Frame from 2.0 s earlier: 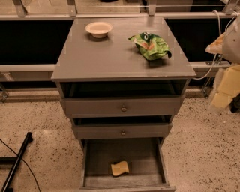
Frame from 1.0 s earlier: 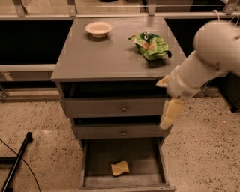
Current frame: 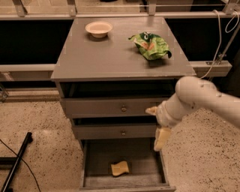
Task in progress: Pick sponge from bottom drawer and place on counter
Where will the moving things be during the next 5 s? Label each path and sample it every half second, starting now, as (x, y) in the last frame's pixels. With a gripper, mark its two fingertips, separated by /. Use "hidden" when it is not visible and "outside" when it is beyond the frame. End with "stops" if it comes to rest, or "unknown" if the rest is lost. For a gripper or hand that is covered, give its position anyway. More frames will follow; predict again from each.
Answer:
robot gripper: (146, 111)/(156, 150) (150, 126)/(158, 165) (150, 127)/(155, 165) (140, 126)/(144, 163) (121, 128)/(126, 162) (122, 131)/(126, 166) (123, 134)/(127, 169) (124, 144)/(126, 176) (125, 149)/(124, 179) (125, 152)/(123, 179) (124, 154)/(121, 179)

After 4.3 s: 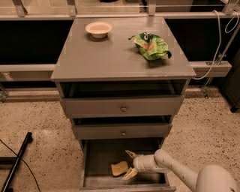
yellow sponge: (120, 169) (120, 167) (120, 164) (118, 161) (114, 162) (114, 162) (114, 162) (114, 162) (114, 162) (114, 161) (115, 160)
robot gripper: (126, 151)/(123, 179) (124, 153)/(122, 179) (123, 156)/(120, 179) (122, 157)/(120, 181) (123, 156)/(121, 183) (120, 157)/(119, 172) (120, 153)/(117, 171) (121, 148)/(116, 175) (122, 151)/(114, 178) (120, 155)/(113, 171) (120, 155)/(115, 167)

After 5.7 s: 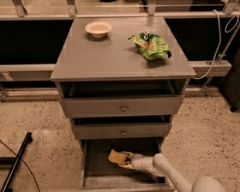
yellow sponge: (117, 157) (112, 162) (106, 171) (108, 164) (109, 157) (101, 147) (92, 137) (91, 123) (96, 118) (100, 104) (103, 88)
robot gripper: (121, 152)/(118, 164) (115, 154)/(115, 169) (107, 161)/(111, 176) (109, 153)/(114, 170) (111, 145)/(116, 164) (102, 135)/(107, 154) (94, 125)/(99, 144) (94, 112)/(95, 132) (101, 108)/(99, 129) (107, 96)/(102, 115) (110, 80)/(104, 98)

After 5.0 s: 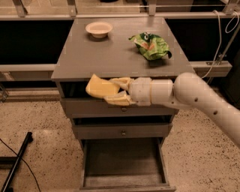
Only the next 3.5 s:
yellow sponge: (103, 88) (104, 75) (104, 67) (106, 66) (107, 65) stops
robot gripper: (110, 80)/(104, 98) (110, 68)/(105, 84) (111, 60)/(105, 74) (112, 57)/(106, 74) (114, 54)/(106, 74) (116, 50)/(107, 76) (121, 44)/(110, 81) (125, 40)/(119, 83)

